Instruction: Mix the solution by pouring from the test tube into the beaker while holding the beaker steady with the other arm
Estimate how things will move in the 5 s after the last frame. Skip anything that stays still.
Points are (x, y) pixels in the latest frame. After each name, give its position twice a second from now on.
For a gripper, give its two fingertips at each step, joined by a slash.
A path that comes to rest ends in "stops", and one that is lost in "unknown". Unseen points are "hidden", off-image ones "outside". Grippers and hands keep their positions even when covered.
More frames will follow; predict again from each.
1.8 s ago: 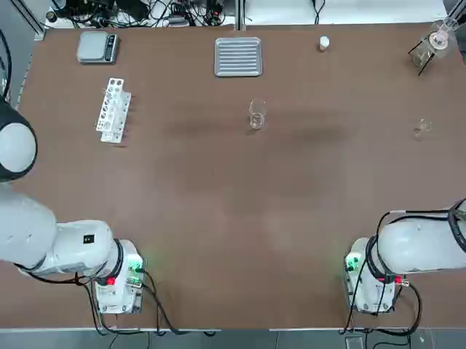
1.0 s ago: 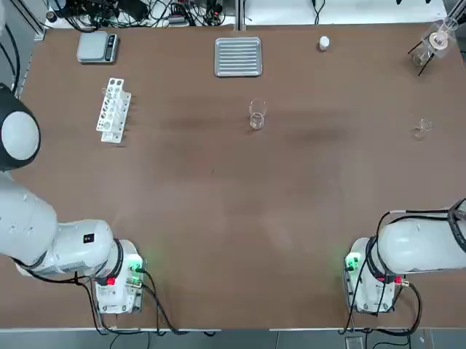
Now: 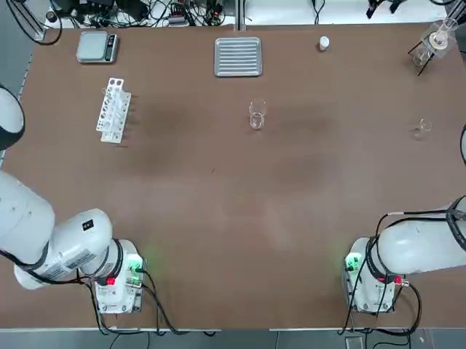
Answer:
left gripper: outside outside outside (88, 64)/(82, 86) (102, 77)/(96, 98) (108, 80)/(104, 101) (111, 86)/(109, 103) (114, 92)/(112, 104) (115, 95)/(114, 105) stops
right gripper: (368, 17)/(392, 12) (349, 31)/(362, 36) (329, 44)/(332, 59) (308, 60)/(307, 80) (294, 77)/(294, 98) (285, 90)/(284, 110) (279, 95)/(277, 116) (273, 99)/(271, 120) (268, 103)/(266, 124) (266, 105)/(264, 126) (265, 106)/(263, 127)

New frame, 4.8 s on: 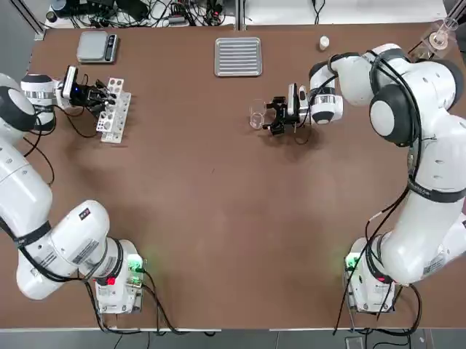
clear glass test tube: (113, 99) (111, 97) (110, 95) (108, 92) (107, 90) (106, 89) (105, 88) (103, 87) (111, 79) (123, 71) (152, 64)
left gripper: (116, 97)/(114, 103) (114, 93)/(112, 100) (112, 90)/(111, 97) (111, 88)/(109, 95) (109, 85)/(108, 92) (108, 83)/(107, 90) (107, 82)/(105, 88) (106, 80)/(104, 87) (114, 71)/(112, 78) (126, 62)/(124, 69) (157, 56)/(155, 62)

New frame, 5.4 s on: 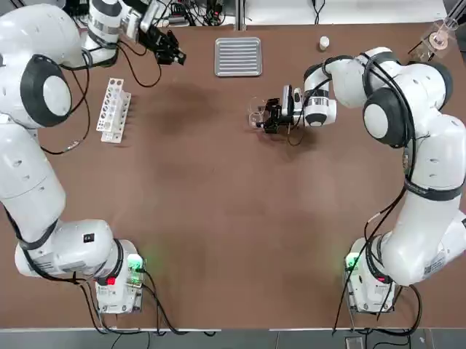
clear glass test tube: (180, 65) (198, 66) (211, 71) (220, 79) (230, 87) (234, 89) (236, 90) (235, 91) (234, 93) stops
left gripper: (185, 57)/(183, 63) (204, 56)/(201, 63) (218, 62)/(216, 69) (227, 72)/(225, 79) (236, 82)/(235, 89) (240, 85)/(238, 92) (242, 88)/(241, 94) (242, 89)/(241, 96) (241, 91)/(240, 97) (242, 95)/(241, 102) (240, 95)/(239, 102)

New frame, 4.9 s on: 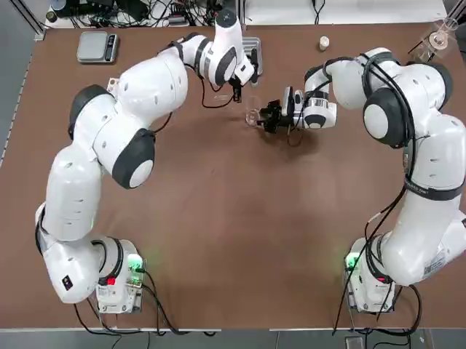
clear glass test tube: (234, 97) (234, 97) (237, 97) (238, 95) (239, 93) (239, 93) (241, 94) (242, 95) (242, 94) (236, 83) (212, 60)
left gripper: (240, 95)/(239, 102) (240, 96)/(238, 103) (242, 97)/(240, 104) (242, 97)/(239, 103) (242, 96)/(238, 102) (242, 96)/(238, 101) (243, 96)/(239, 102) (244, 97)/(240, 103) (245, 96)/(241, 102) (240, 85)/(237, 92) (219, 60)/(217, 66)

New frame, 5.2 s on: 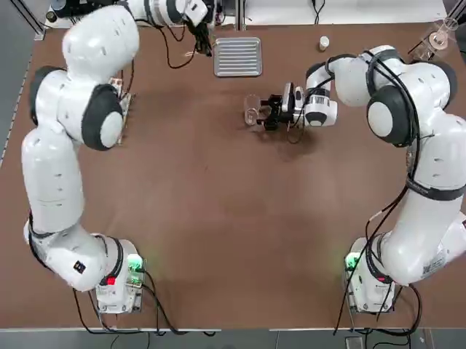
clear glass test tube: (202, 50) (173, 46) (138, 48) (119, 71) (108, 83) (102, 87) (103, 87) (103, 89) stops
left gripper: (210, 49)/(209, 56) (180, 41)/(178, 47) (146, 42)/(143, 49) (124, 66)/(121, 72) (111, 78)/(108, 84) (103, 83)/(101, 89) (105, 81)/(103, 88) (106, 84)/(103, 90) (107, 85)/(105, 91) stops
right gripper: (260, 103)/(257, 122) (265, 97)/(261, 117) (275, 90)/(270, 111) (284, 82)/(281, 103) (292, 71)/(293, 85) (300, 59)/(306, 60) (309, 36)/(323, 36) (325, 25)/(346, 28) outside outside outside

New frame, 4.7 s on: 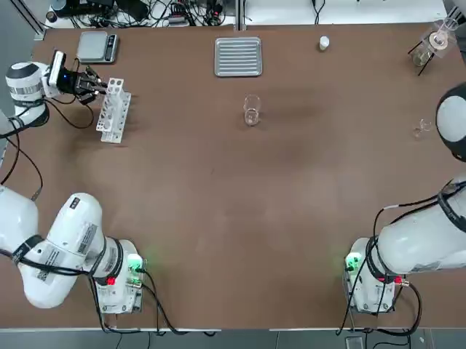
clear glass test tube: (106, 90) (107, 91) (108, 92) (110, 93) (111, 95) stops
left gripper: (108, 86)/(106, 93) (109, 87)/(108, 94) (111, 88)/(109, 95) (112, 90)/(110, 96) (114, 91)/(112, 98) (114, 92)/(113, 99) (115, 95)/(114, 101) (115, 95)/(114, 101) (115, 95)/(114, 102) (114, 90)/(112, 102) (107, 78)/(103, 98)

